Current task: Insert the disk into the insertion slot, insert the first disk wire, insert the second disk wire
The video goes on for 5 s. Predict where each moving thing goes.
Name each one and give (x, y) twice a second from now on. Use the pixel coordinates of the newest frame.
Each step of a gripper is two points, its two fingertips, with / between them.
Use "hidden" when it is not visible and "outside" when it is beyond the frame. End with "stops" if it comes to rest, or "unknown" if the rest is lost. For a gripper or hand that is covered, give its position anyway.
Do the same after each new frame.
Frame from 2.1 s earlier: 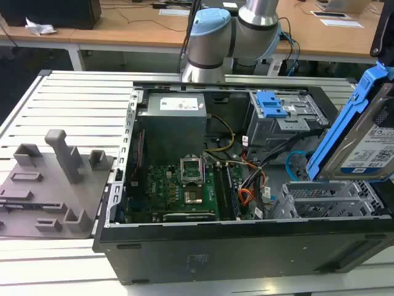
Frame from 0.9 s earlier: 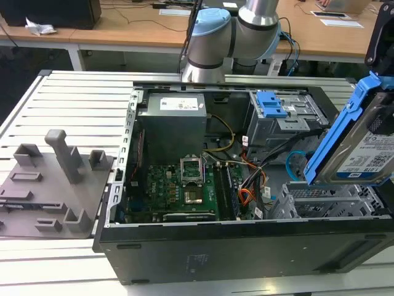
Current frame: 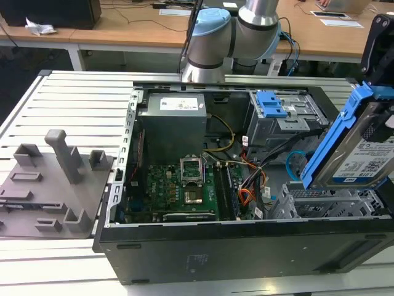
hard disk in blue caddy: (355, 143) (351, 147) (348, 151) (344, 152) (339, 157) (337, 162) (333, 168) (329, 176) (324, 184) (320, 192) (316, 200)
gripper: (361, 118)/(373, 134) (354, 121)/(365, 136) (348, 128)/(359, 143) (343, 130)/(353, 145) (338, 135)/(347, 149) (334, 141)/(343, 155) (329, 147)/(338, 161) (324, 156)/(331, 170) (321, 159)/(329, 173) stops

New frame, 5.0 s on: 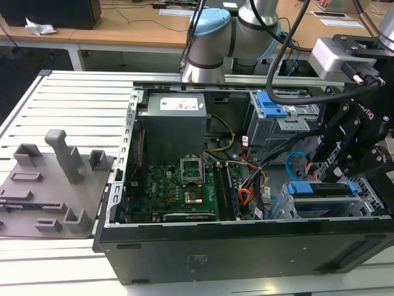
gripper: (320, 158)/(330, 175) (323, 165)/(326, 169) (324, 167)/(324, 167) (324, 167)/(324, 167) (324, 167)/(324, 168) (323, 169)/(323, 169) (322, 171)/(322, 171) (320, 173)/(320, 173) (318, 175)/(318, 176) (317, 178)/(317, 179) (323, 178)/(323, 179)

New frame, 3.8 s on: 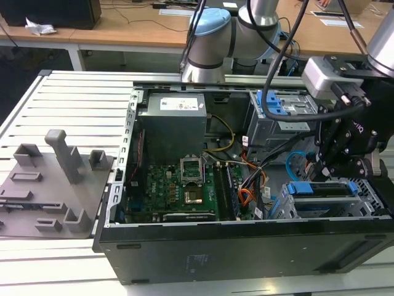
gripper: (319, 174)/(319, 175) (317, 177)/(317, 177) (322, 178)/(322, 179) (324, 178)/(324, 179) (324, 178)/(324, 179) (324, 178)/(324, 179) (333, 178)/(334, 178) (340, 173)/(340, 174) (340, 173)/(340, 173) (338, 169)/(343, 177) (332, 159)/(340, 172)

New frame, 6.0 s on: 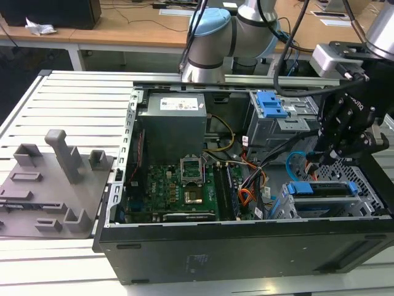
red and orange power wire with black plug: (311, 170) (311, 170) (311, 169) (311, 169) (312, 169) (314, 170) (316, 171) (318, 172) (321, 174) stops
gripper: (320, 148)/(326, 160) (319, 150)/(325, 161) (321, 154)/(323, 157) (321, 154)/(323, 157) (323, 154)/(325, 158) (325, 157)/(327, 161) (327, 162)/(329, 165) (331, 167)/(333, 171) (332, 169)/(334, 173) stops

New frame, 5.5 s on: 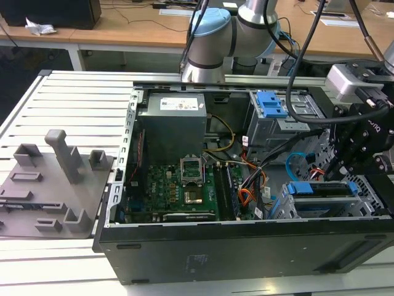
gripper: (333, 170)/(335, 173) (333, 170)/(335, 174) (334, 172)/(337, 175) (337, 174)/(339, 178) (337, 175)/(340, 179) (337, 177)/(340, 181) (337, 177)/(340, 181) (336, 176)/(340, 182) (335, 172)/(343, 186) (337, 170)/(345, 183) (343, 161)/(353, 175)

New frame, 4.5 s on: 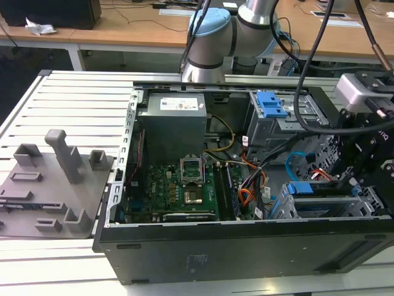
gripper: (337, 170)/(345, 183) (343, 161)/(353, 175) (349, 162)/(352, 167) (350, 164)/(350, 165) (344, 166)/(344, 166) (337, 168)/(337, 169) (333, 170)/(333, 171) (333, 170)/(333, 171) (333, 170)/(333, 171) (336, 165)/(337, 165) (336, 165)/(337, 166)

